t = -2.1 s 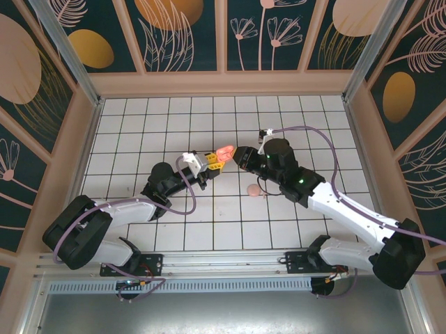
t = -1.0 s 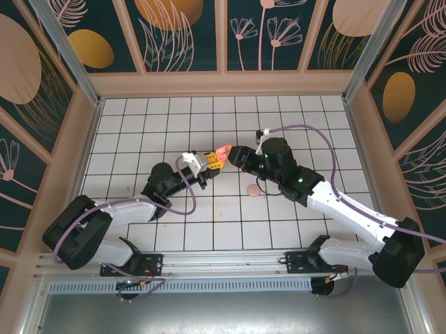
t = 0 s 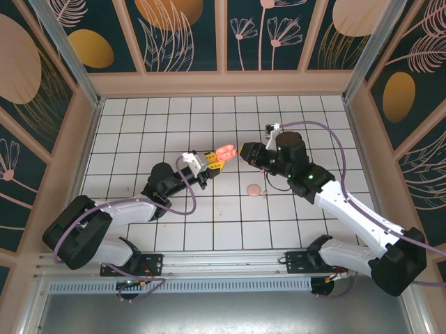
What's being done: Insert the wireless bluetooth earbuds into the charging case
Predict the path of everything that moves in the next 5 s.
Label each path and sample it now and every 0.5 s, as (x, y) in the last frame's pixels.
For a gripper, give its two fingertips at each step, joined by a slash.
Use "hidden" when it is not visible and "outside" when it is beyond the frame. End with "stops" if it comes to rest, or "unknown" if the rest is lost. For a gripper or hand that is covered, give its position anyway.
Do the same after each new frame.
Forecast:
robot's right gripper: (240, 149)/(243, 150) (236, 152)/(238, 153) (233, 154)/(236, 155) (253, 152)/(259, 154) (262, 163)/(271, 164) (254, 159)/(262, 159) (254, 161)/(262, 161) (259, 172)/(267, 173) (263, 166)/(271, 166) (259, 171)/(266, 169) (261, 172)/(265, 171)

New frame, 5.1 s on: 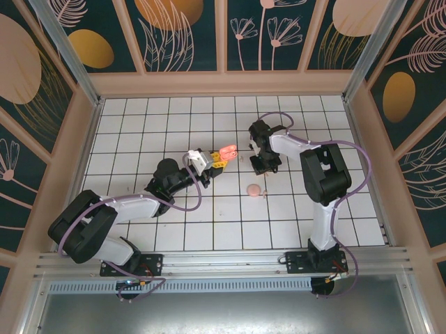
robot's right gripper: (261, 172)/(265, 171) (261, 172)/(265, 171) (256, 153)/(260, 152) (246, 128)/(250, 127) (227, 135)/(229, 133) (225, 142)/(228, 140) (225, 145)/(227, 143) (226, 146)/(229, 144) (227, 141)/(229, 139) (225, 138)/(228, 136) (224, 143)/(227, 141)

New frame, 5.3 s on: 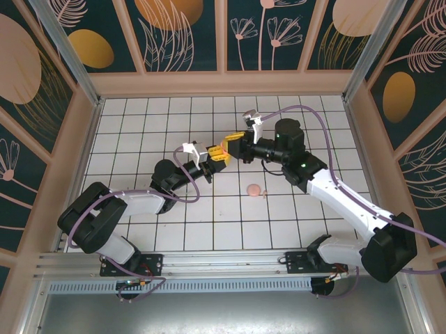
robot's right gripper: (223, 142)/(226, 140) (226, 145)/(229, 142) (227, 145)/(230, 143) (226, 141)/(229, 139) (223, 143)/(226, 141) (224, 144)/(227, 141) (226, 146)/(229, 143) (228, 151)/(231, 148) (230, 152)/(233, 149) (235, 144)/(239, 141) (232, 144)/(236, 141)

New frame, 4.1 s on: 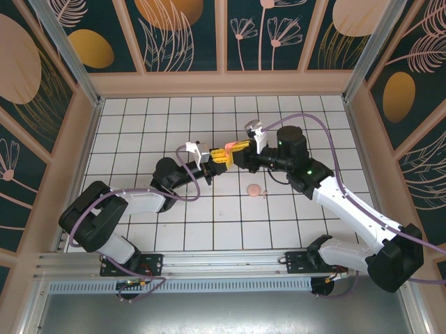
pink charging case: (233, 148) (233, 148) (233, 148) (232, 147) (228, 149) (221, 161) (217, 164) (214, 163) (214, 163) (215, 163) (217, 160)
robot's left gripper: (231, 155)/(232, 157) (230, 153)/(232, 156) (230, 153)/(232, 156) (230, 152)/(232, 155) (228, 149)/(229, 151) (217, 165)/(218, 167) (213, 169)/(215, 171) (211, 167)/(213, 169) (211, 168)/(213, 170) (211, 168)/(213, 170) (214, 165)/(216, 167)
robot's right gripper: (230, 152)/(233, 148) (235, 144)/(239, 141) (231, 145)/(235, 142) (227, 146)/(231, 142) (237, 147)/(241, 145) (248, 182)/(254, 183) (242, 211)/(249, 212) (234, 210)/(243, 210) (235, 214)/(242, 213) (236, 212)/(241, 212) (236, 178)/(241, 178)

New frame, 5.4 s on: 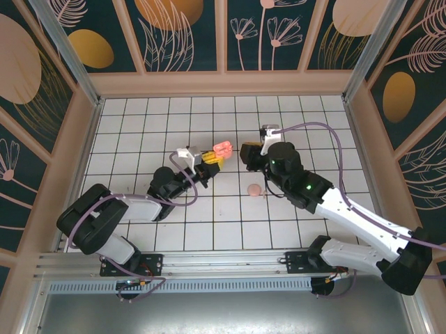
robot's right gripper: (243, 145)/(248, 145) (226, 141)/(231, 139) (222, 140)/(227, 137) (220, 142)/(224, 139) (221, 143)/(225, 140) (221, 145)/(225, 142) (221, 146)/(225, 143) (223, 147)/(227, 144) (224, 149)/(228, 146) (226, 151)/(230, 148) (227, 152)/(231, 149)

